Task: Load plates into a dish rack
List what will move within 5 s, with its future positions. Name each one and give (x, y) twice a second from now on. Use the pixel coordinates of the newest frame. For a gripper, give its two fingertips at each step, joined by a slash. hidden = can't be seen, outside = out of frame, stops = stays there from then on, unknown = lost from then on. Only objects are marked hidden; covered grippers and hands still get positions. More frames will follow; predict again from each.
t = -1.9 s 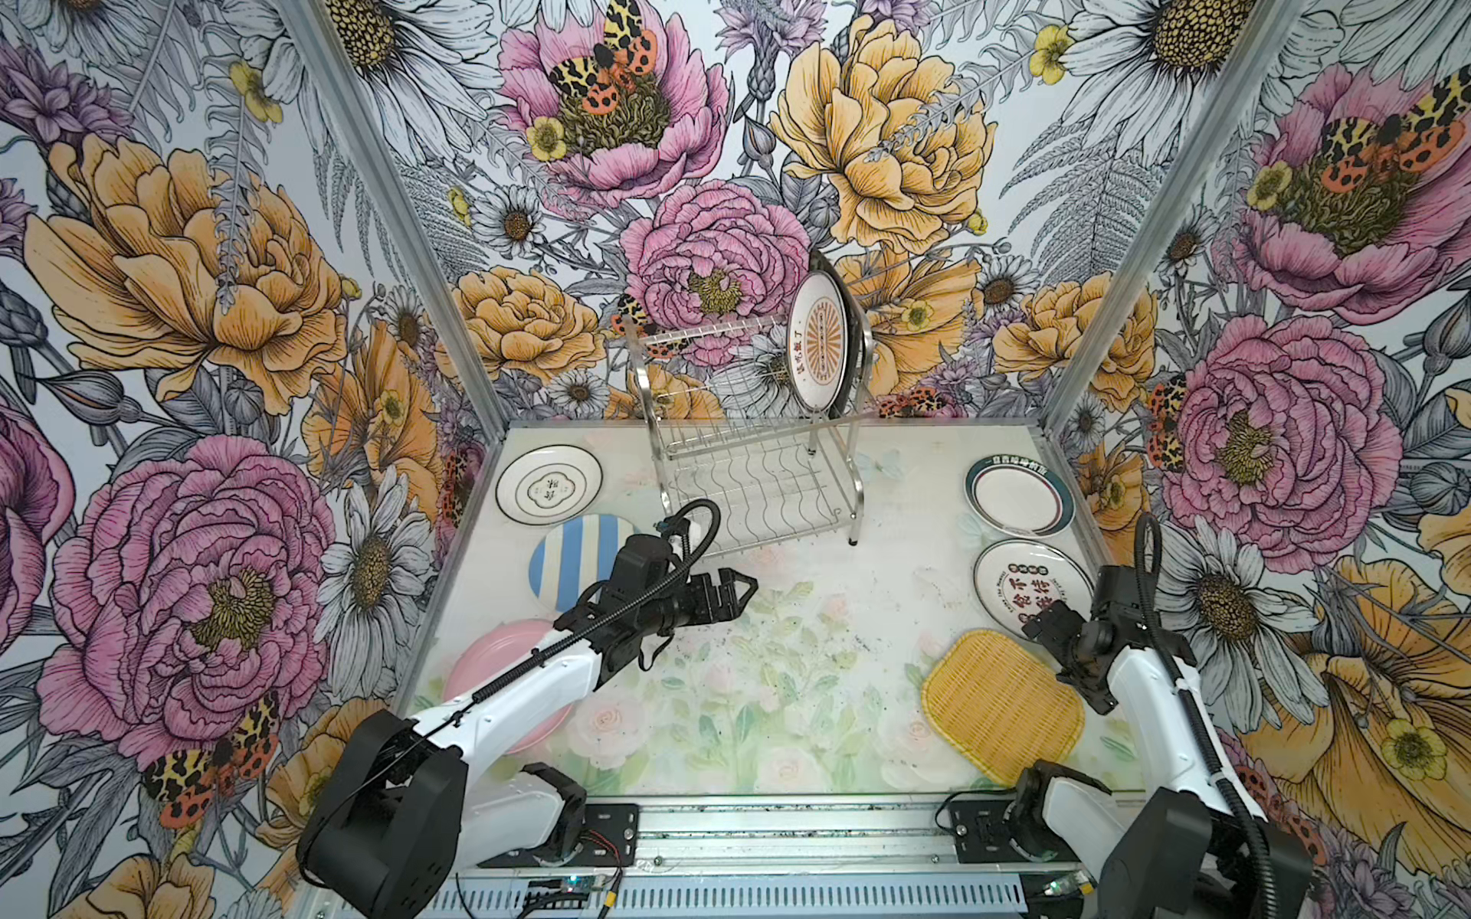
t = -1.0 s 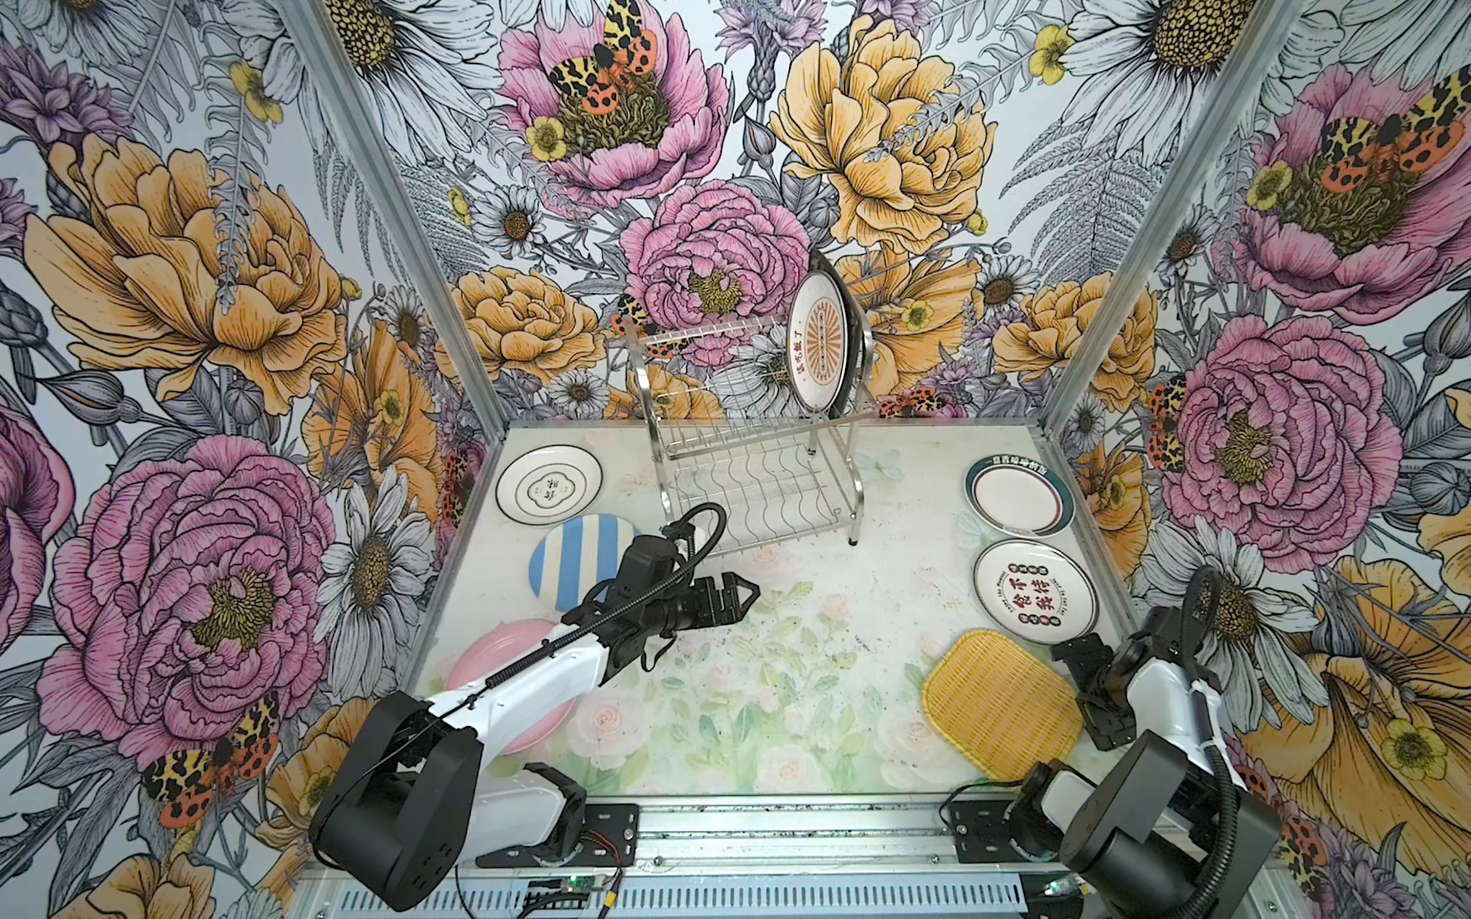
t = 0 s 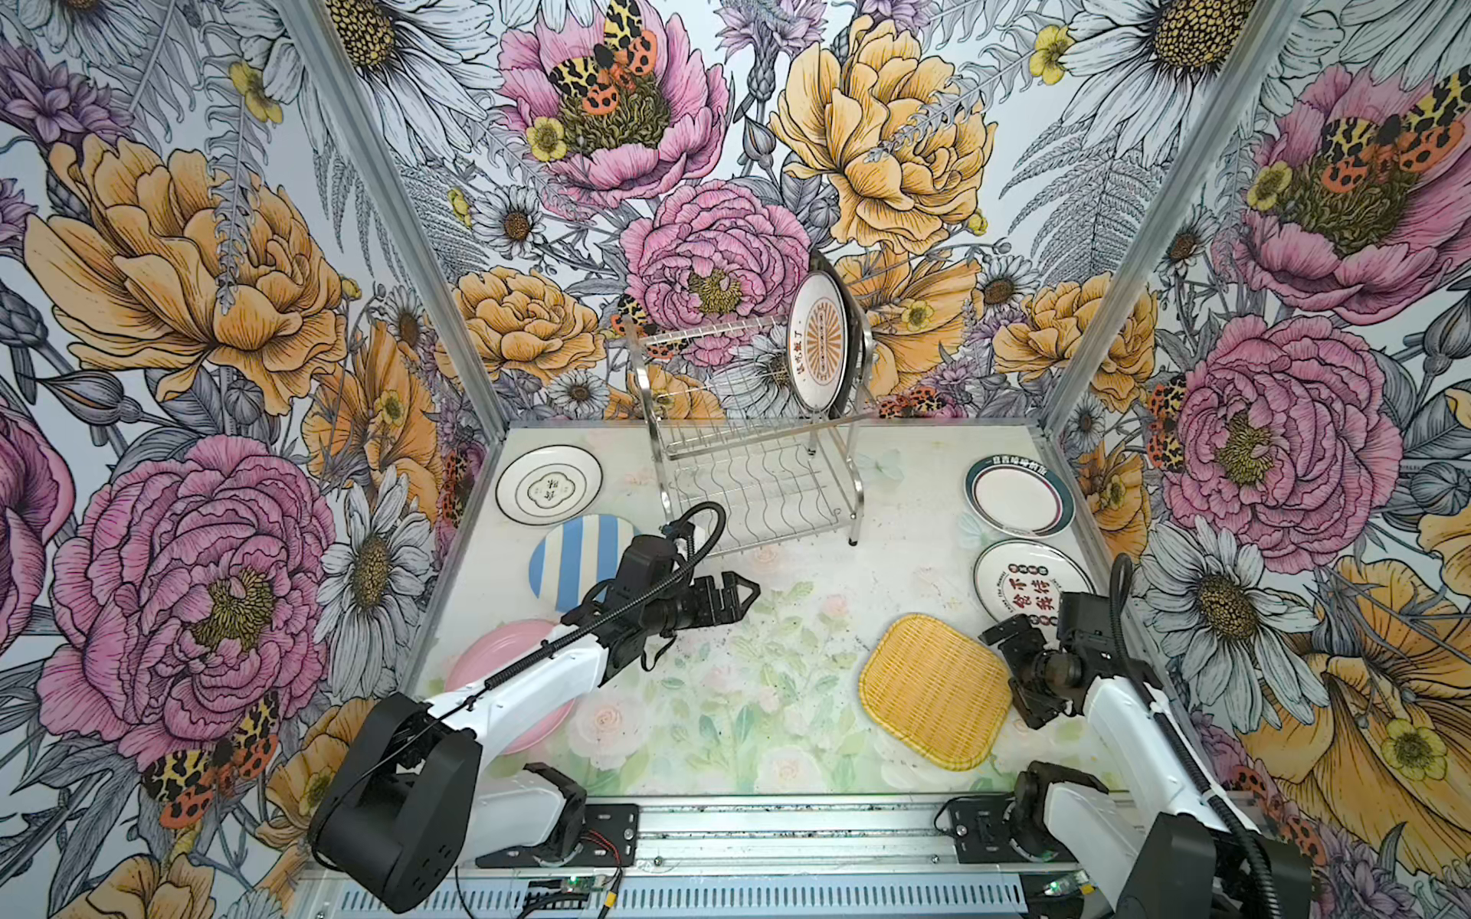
yellow woven square plate: (935, 689) (897, 684) (877, 685) (863, 687) (855, 688) (847, 689) (838, 689) (816, 684) (810, 679) (812, 661) (814, 658)
right gripper: (979, 636)/(1020, 715) (931, 619)/(982, 692) (909, 619)/(957, 671) (895, 626)/(937, 657) (889, 642)/(923, 666) (883, 658)/(908, 675) (878, 673)/(891, 684) (867, 670)/(872, 679) (861, 663)/(865, 672) (862, 644)/(864, 653) (862, 640)/(864, 649)

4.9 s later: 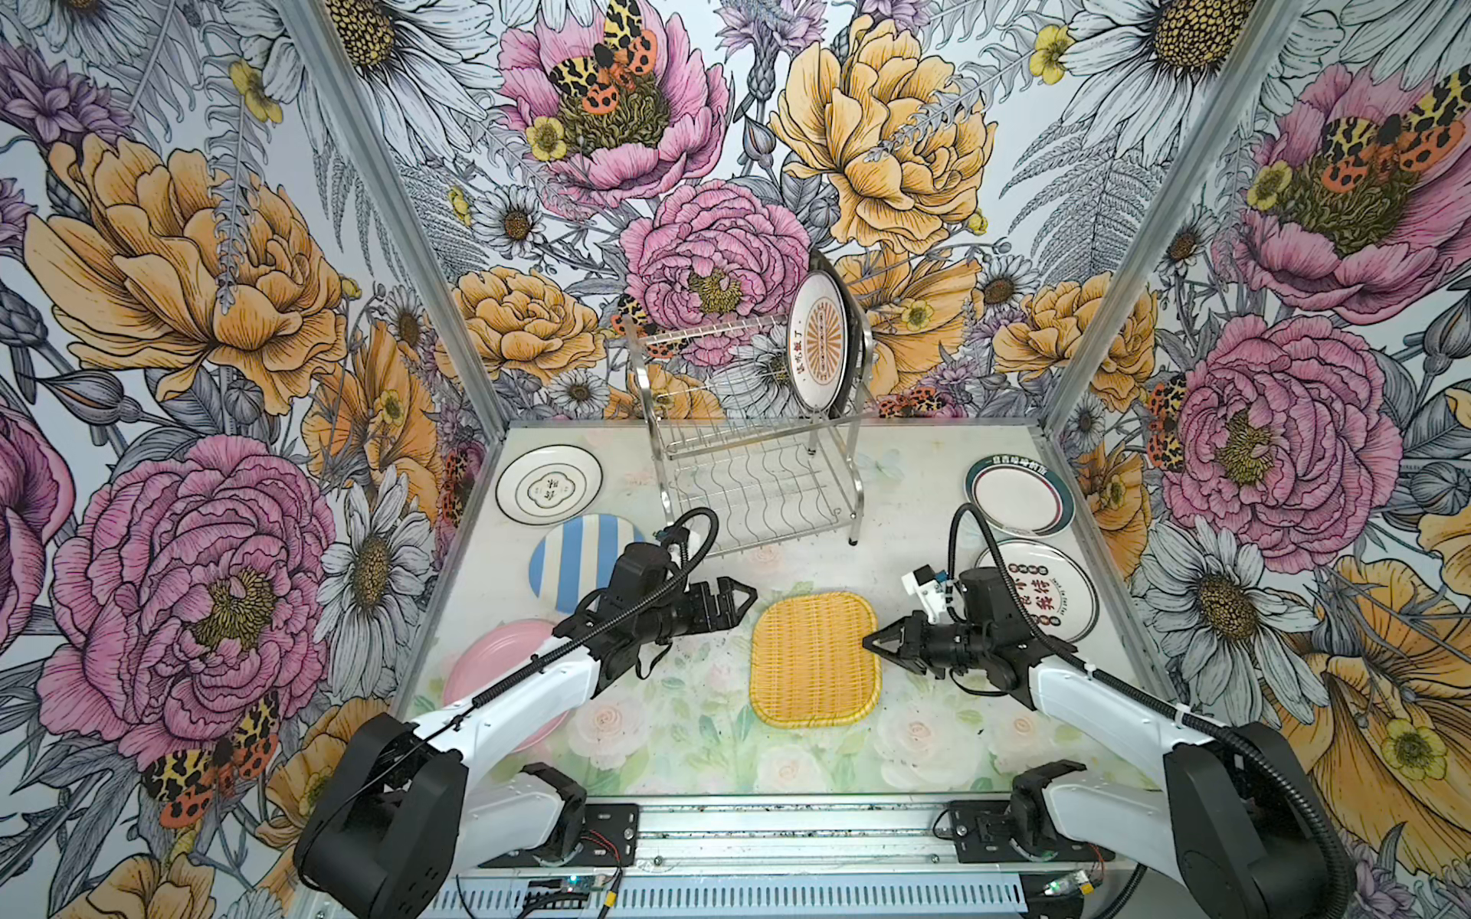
yellow woven square plate: (814, 657) (815, 662) (816, 667) (816, 669) (817, 669) (821, 669) (825, 670) (822, 667) (814, 654) (804, 616) (804, 598)
left gripper: (758, 590)/(752, 600) (761, 597)/(753, 606) (764, 604)/(755, 613) (775, 633)/(769, 642) (787, 650)/(782, 659) (789, 653)/(785, 662) (785, 657)/(780, 666) (782, 653)/(778, 662) (775, 641)/(770, 650) (763, 609)/(758, 618) (761, 592)/(758, 601)
right gripper: (862, 639)/(864, 648) (862, 645)/(865, 655) (862, 652)/(866, 661) (861, 652)/(865, 661) (861, 650)/(864, 659) (860, 655)/(863, 664) (858, 661)/(860, 670) (855, 662)/(857, 671) (854, 652)/(856, 661) (850, 620)/(853, 630) (831, 582)/(833, 591)

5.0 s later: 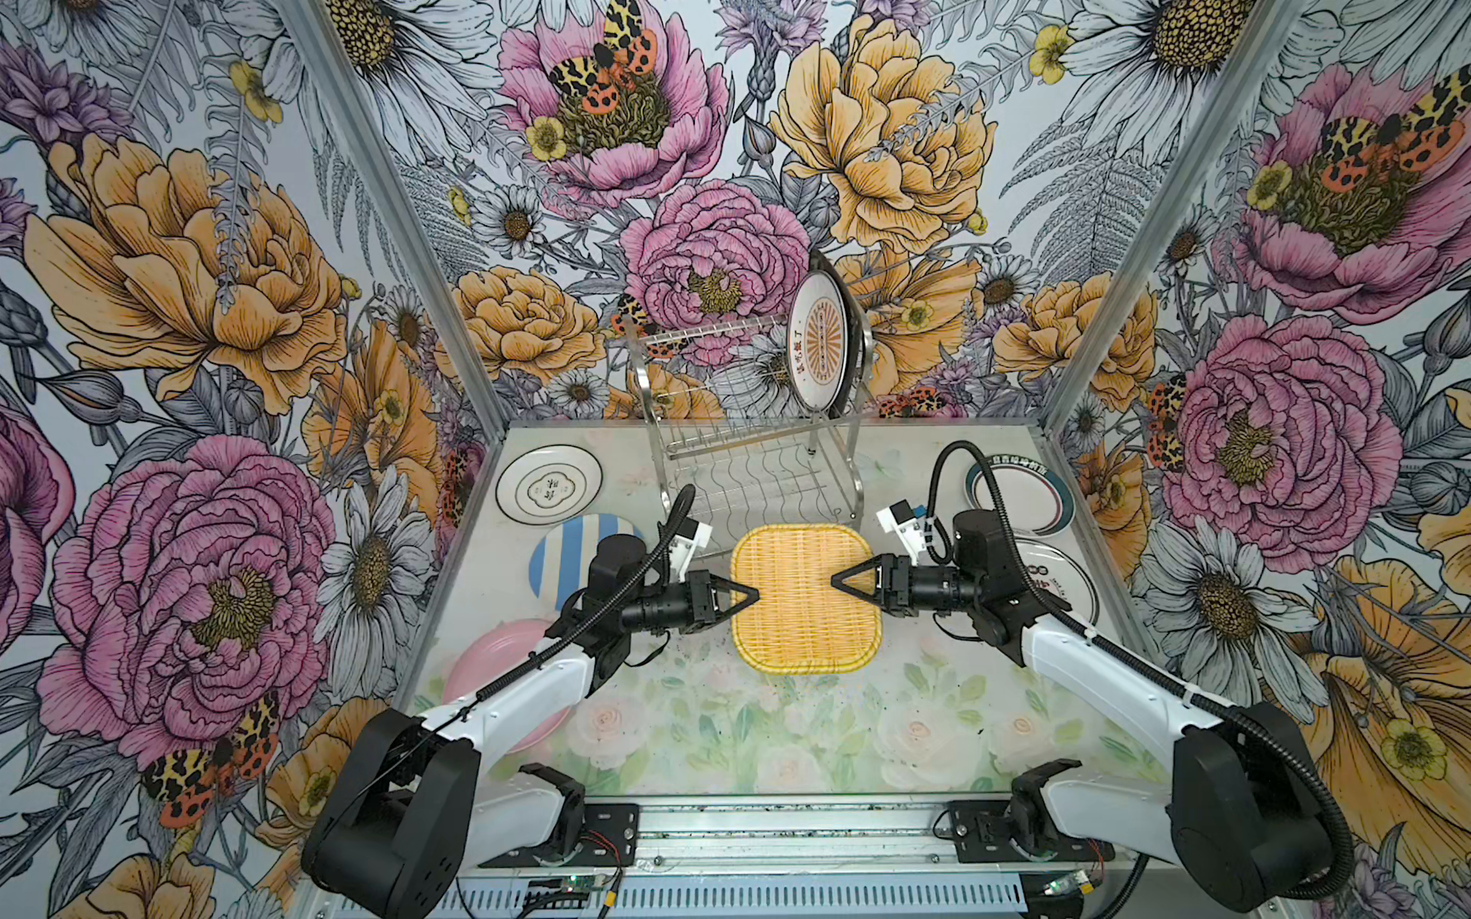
yellow woven square plate: (804, 597) (804, 593) (818, 577) (845, 522) (843, 420) (811, 338) (796, 296) (791, 293) (788, 306) (790, 316) (795, 324)
left gripper: (761, 590)/(758, 600) (758, 587)/(755, 597) (748, 572)/(743, 583) (736, 562)/(729, 573) (738, 563)/(731, 574) stops
right gripper: (830, 579)/(832, 588) (827, 580)/(829, 590) (840, 568)/(842, 577) (869, 516)/(872, 525) (866, 420)/(869, 429) (816, 371)/(824, 375) (789, 350)/(798, 351) (783, 347)/(792, 347) (780, 355)/(789, 355) stops

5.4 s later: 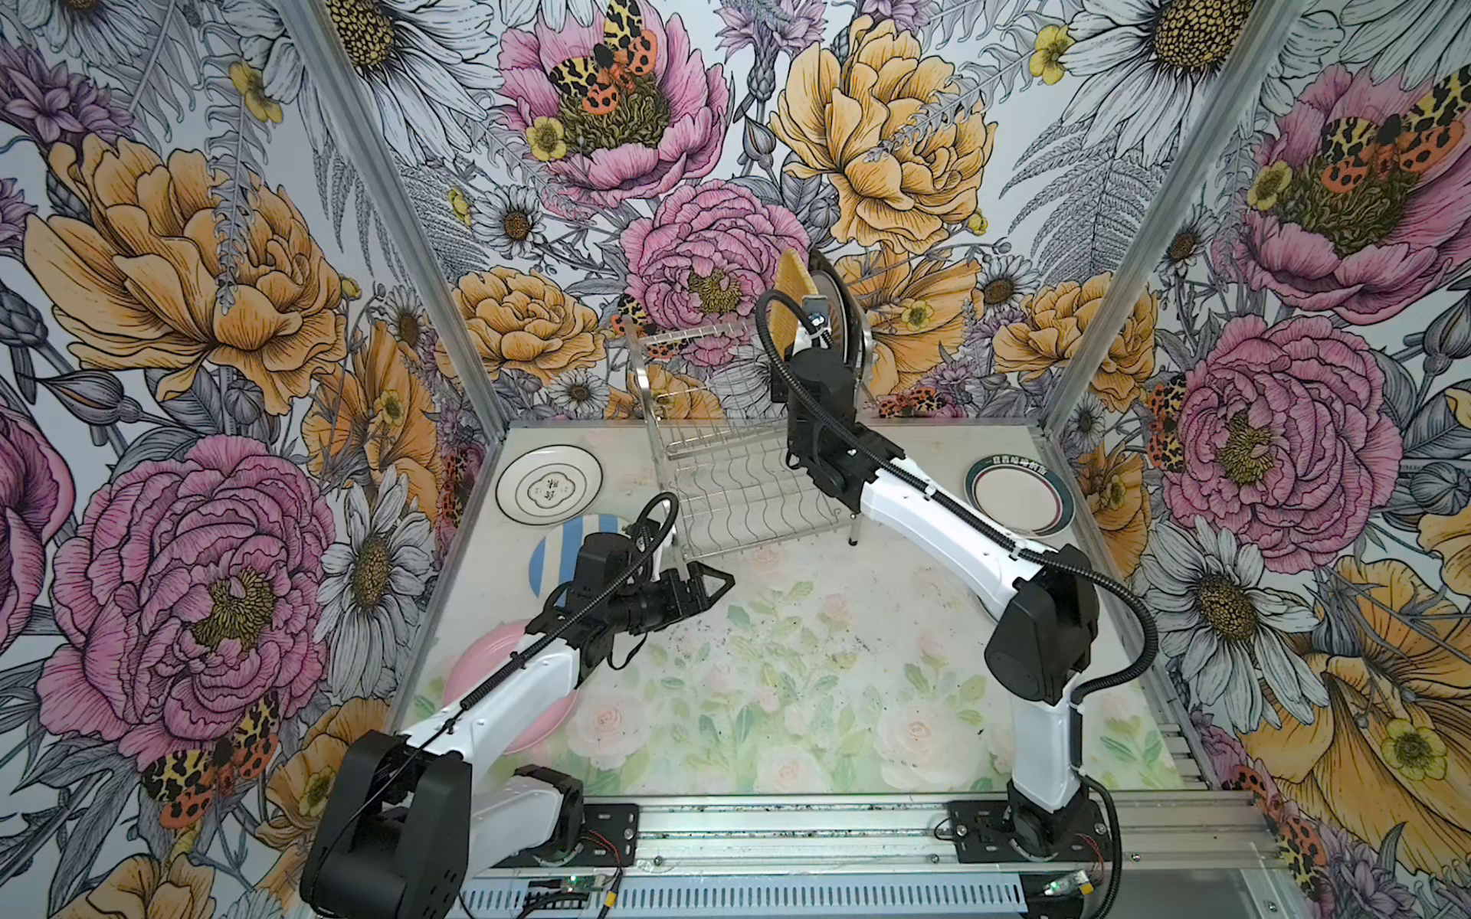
white plate with red characters: (1034, 590) (1034, 590) (1034, 590) (1034, 590) (1034, 590) (1034, 590) (1034, 590) (1034, 591) (1032, 593) (1006, 622) (980, 638)
right gripper: (777, 368)/(798, 368) (787, 354)/(805, 356) (800, 345)/(816, 349) (841, 381)/(849, 399) (912, 449)/(906, 485) (982, 505)/(988, 541) (1035, 534)/(1066, 575) (1047, 528)/(1081, 565) (1034, 528)/(1076, 570) (993, 545)/(1040, 586) (970, 561)/(1019, 604)

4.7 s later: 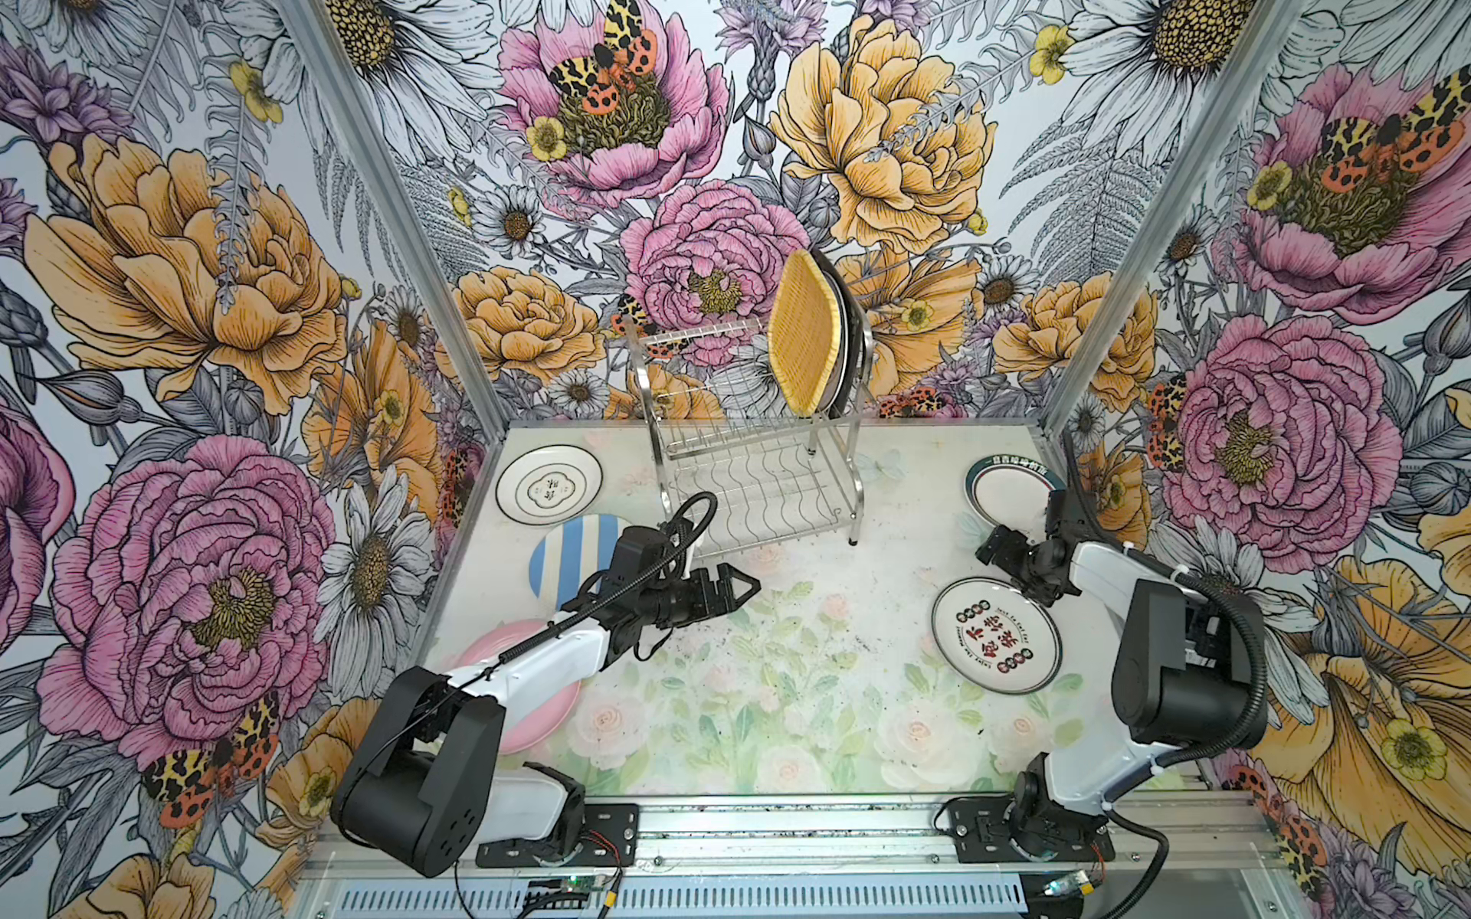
white plate with red characters: (995, 634) (971, 640) (946, 646) (919, 651) (885, 655) (850, 659) (832, 662) (827, 662) (818, 658) (811, 638) (800, 606)
right gripper: (977, 551)/(1025, 593) (966, 568)/(1015, 611) (956, 584)/(1005, 629) (941, 600)/(990, 644) (912, 612)/(951, 647) (882, 625)/(912, 651) (867, 641)/(884, 657) (869, 657)/(873, 666) (864, 654)/(869, 663) (861, 633)/(864, 642) (849, 601)/(852, 610)

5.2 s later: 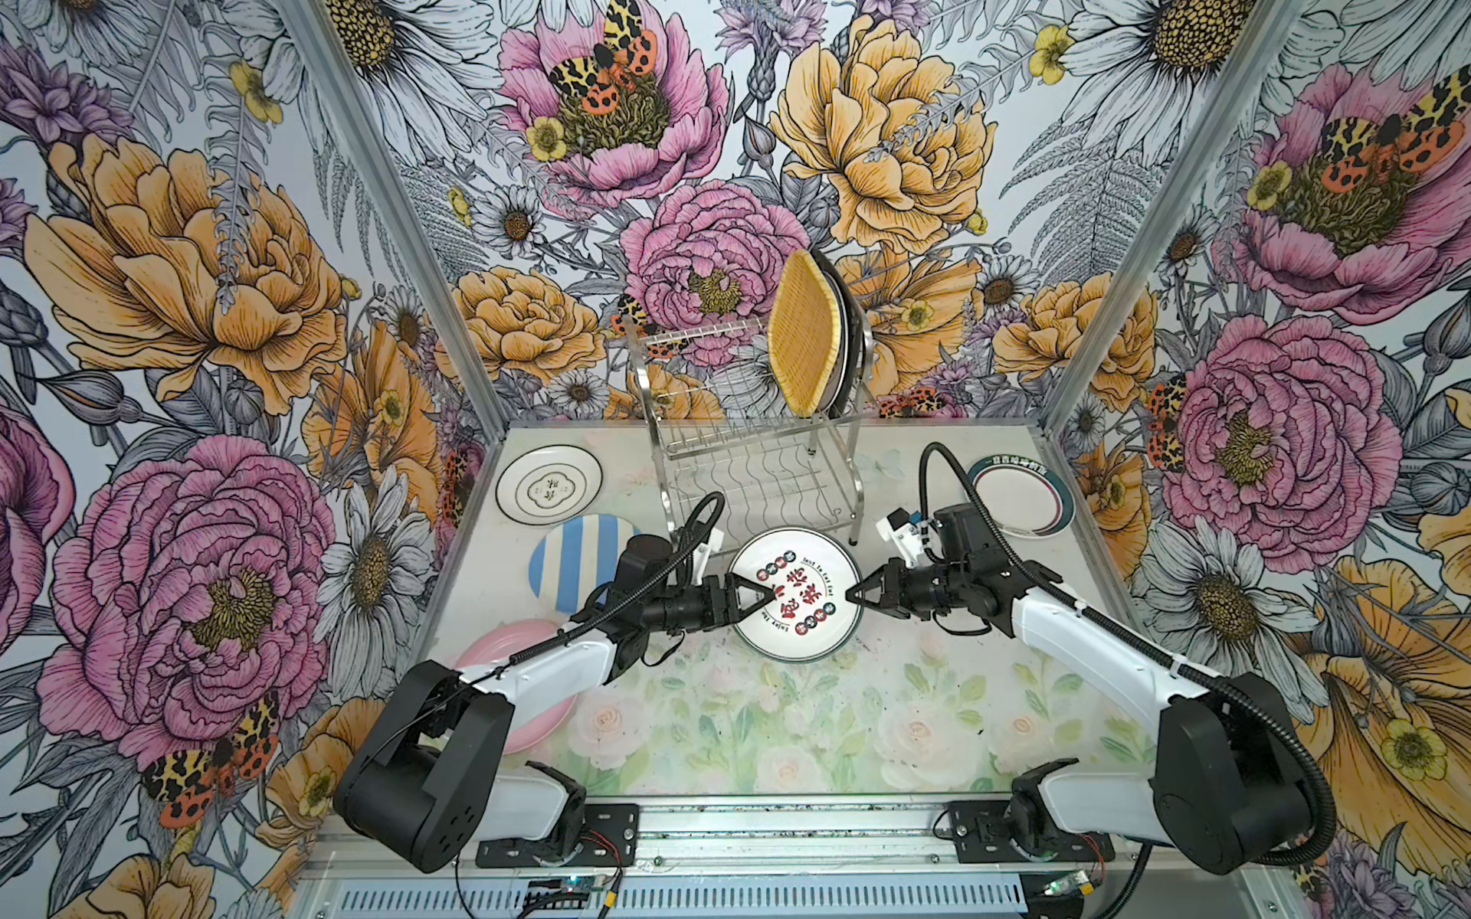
white plate with red characters: (795, 595) (792, 589) (792, 583) (794, 579) (797, 568) (809, 499) (814, 395) (795, 345) (778, 328) (778, 337) (777, 340)
left gripper: (775, 590)/(770, 600) (771, 584)/(767, 593) (772, 578)/(767, 587) (776, 571)/(771, 580) (773, 563)/(769, 573) (744, 556)/(739, 567) (735, 561)/(729, 573) stops
right gripper: (843, 590)/(846, 600) (837, 584)/(839, 593) (830, 577)/(832, 586) (823, 570)/(825, 579) (818, 557)/(821, 566) (832, 492)/(835, 501) (837, 396)/(842, 405) (800, 363)/(807, 367) (767, 358)/(776, 358) stops

